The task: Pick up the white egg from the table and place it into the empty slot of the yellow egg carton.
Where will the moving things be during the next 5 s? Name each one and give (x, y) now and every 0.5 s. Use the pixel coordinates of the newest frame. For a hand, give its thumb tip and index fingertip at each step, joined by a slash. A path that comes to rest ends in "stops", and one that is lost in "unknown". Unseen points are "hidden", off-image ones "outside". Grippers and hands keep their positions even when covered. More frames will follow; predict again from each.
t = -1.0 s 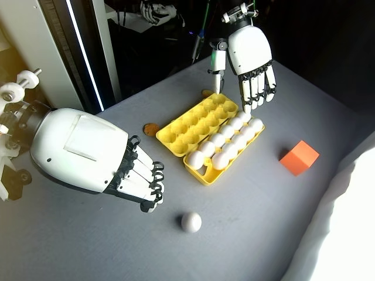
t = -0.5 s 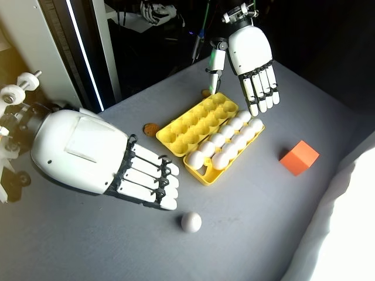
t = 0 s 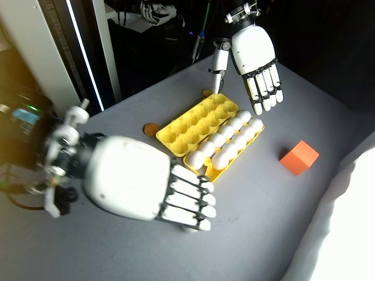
left robot hand: (162, 166)/(212, 188) (186, 191)/(229, 210) (193, 205)/(228, 223) (192, 211)/(223, 229) (191, 214)/(217, 231) (190, 215)/(209, 228) (192, 214)/(209, 225) (198, 202)/(214, 211) (203, 184)/(219, 189) (208, 166)/(225, 168) (208, 162)/(226, 163)
right robot hand: (216, 94)/(259, 114) (220, 94)/(263, 112) (220, 94)/(263, 112) (224, 95)/(267, 112) (226, 96)/(270, 113) (226, 96)/(268, 113) stops

